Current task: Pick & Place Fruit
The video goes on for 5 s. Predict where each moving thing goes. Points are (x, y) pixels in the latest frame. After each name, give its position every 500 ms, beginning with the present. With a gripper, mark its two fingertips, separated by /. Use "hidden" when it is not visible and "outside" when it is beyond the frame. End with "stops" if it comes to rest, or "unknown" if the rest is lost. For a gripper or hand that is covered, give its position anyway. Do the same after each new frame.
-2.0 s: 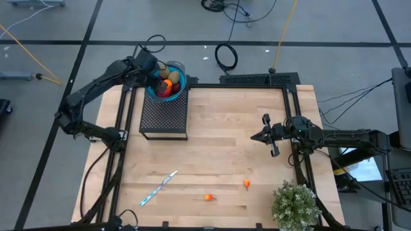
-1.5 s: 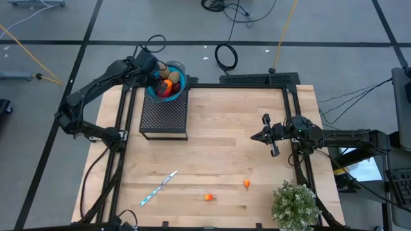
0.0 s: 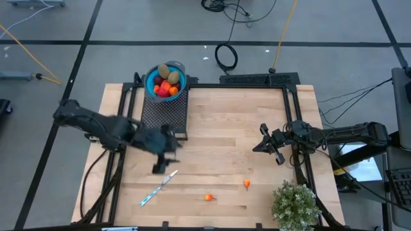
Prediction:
small red-orange stemmed fruit: (209, 197) (209, 197) (209, 197) (209, 197) (209, 197) (209, 197) (209, 197) (209, 197) (209, 195) (209, 188) (202, 195)
robot's left gripper: (183, 147)/(180, 161) (201, 173)/(197, 186) (208, 180)/(205, 193) (211, 186)/(208, 198) (212, 188)/(209, 200) (210, 190)/(208, 201) (209, 194)/(208, 199) (210, 194)/(209, 198) (211, 192)/(210, 197) (212, 185)/(211, 189) (207, 193)/(205, 198)

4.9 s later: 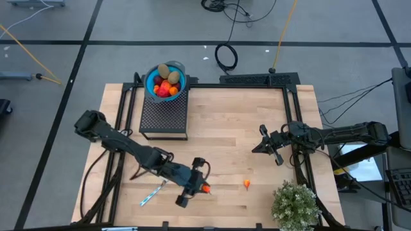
small red-orange stemmed fruit: (205, 189) (186, 220) (181, 225) (176, 230) (187, 221) (202, 180) (198, 142) (185, 108) (161, 91) (162, 88) (164, 85)
robot's left gripper: (209, 188)/(207, 193) (190, 223)/(184, 226) outside outside (191, 226)/(185, 228) (205, 180)/(204, 184) (202, 137)/(203, 142) (190, 102)/(192, 105) (175, 82)/(177, 85) (165, 74)/(168, 77) (162, 79)/(164, 81)

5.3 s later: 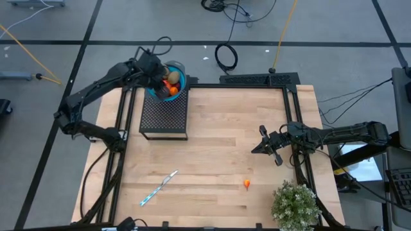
small red-orange stemmed fruit: (247, 184) (247, 184) (247, 184) (247, 184) (247, 184) (247, 184) (247, 184) (246, 183) (242, 184) (227, 180) (219, 172)
robot's left gripper: (163, 83)/(165, 86) (162, 81)/(168, 88) (158, 79)/(164, 87) (158, 92)/(160, 103) (154, 105)/(152, 118) (157, 112)/(156, 124) (148, 114)/(148, 126) (145, 115)/(145, 127) (145, 115)/(145, 127) (151, 119)/(150, 130) (157, 119)/(157, 131)
robot's right gripper: (251, 152)/(251, 152) (252, 152)/(252, 152) (254, 160)/(254, 159) (246, 173)/(244, 169) (245, 187)/(239, 180) (250, 187)/(243, 180) (249, 187)/(243, 181) (248, 185)/(242, 179) (245, 184)/(241, 181) (226, 184)/(223, 179) (217, 175)/(215, 170)

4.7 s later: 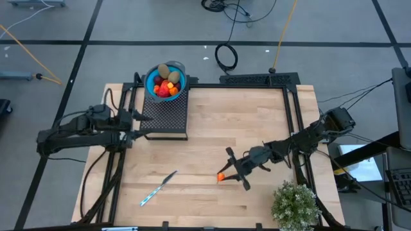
small red-orange stemmed fruit: (220, 176) (218, 169) (218, 165) (215, 157) (215, 158) (215, 158) (215, 158) (215, 158) (215, 158) (213, 160) (209, 160)
robot's left gripper: (154, 120)/(153, 131) (158, 122)/(157, 133) (161, 128)/(159, 140) (177, 144)/(172, 156) (194, 149)/(191, 162) (211, 155)/(208, 168) (218, 163)/(213, 176) (217, 165)/(215, 172) (216, 166)/(216, 166) (216, 167)/(216, 167) (215, 162)/(215, 162)
robot's right gripper: (220, 180)/(218, 175) (218, 172)/(215, 167) (217, 168)/(215, 164) (213, 161)/(212, 155) stops

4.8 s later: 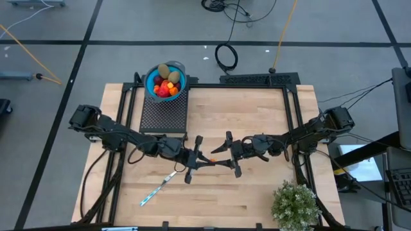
small red-orange stemmed fruit: (212, 162) (205, 158) (198, 165) (191, 179) (184, 189) (177, 194) (174, 196) (174, 196) (175, 196) (198, 162) (197, 126)
robot's left gripper: (215, 165)/(215, 165) (210, 154)/(210, 154) (193, 184)/(193, 184) (186, 192)/(185, 192) (185, 192)/(185, 192) (170, 200)/(170, 200) (168, 201)/(168, 201) (168, 201)/(168, 201) (168, 201)/(168, 201) (204, 165)/(204, 165) (201, 121)/(201, 121)
robot's right gripper: (213, 162)/(211, 153) (215, 166)/(214, 156) (223, 165)/(223, 161) (230, 165)/(230, 164) (243, 156)/(243, 156) (258, 163)/(258, 163) (257, 158)/(257, 158) (258, 151)/(258, 151) (255, 143)/(255, 143) stops

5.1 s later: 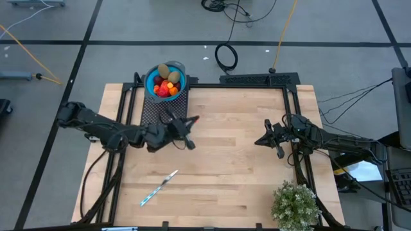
small red-orange stemmed fruit: (195, 119) (175, 94) (169, 88) (163, 82) (165, 80) stops
robot's left gripper: (200, 116)/(200, 116) (183, 89)/(183, 89) (170, 75)/(170, 75) (165, 76)/(165, 76) (167, 77)/(167, 77) (167, 76)/(168, 77) (164, 70)/(171, 74) (178, 108)/(180, 117) (184, 140)/(185, 150) (184, 151)/(186, 160) (178, 159)/(181, 168)
robot's right gripper: (255, 144)/(255, 144) (255, 144)/(255, 144) (255, 144)/(255, 144) (255, 144)/(255, 144) (255, 144)/(255, 144) (255, 144)/(255, 144) (255, 144)/(255, 144) (255, 144)/(255, 144) (254, 142)/(254, 142) (253, 131)/(253, 131) (256, 131)/(256, 131)

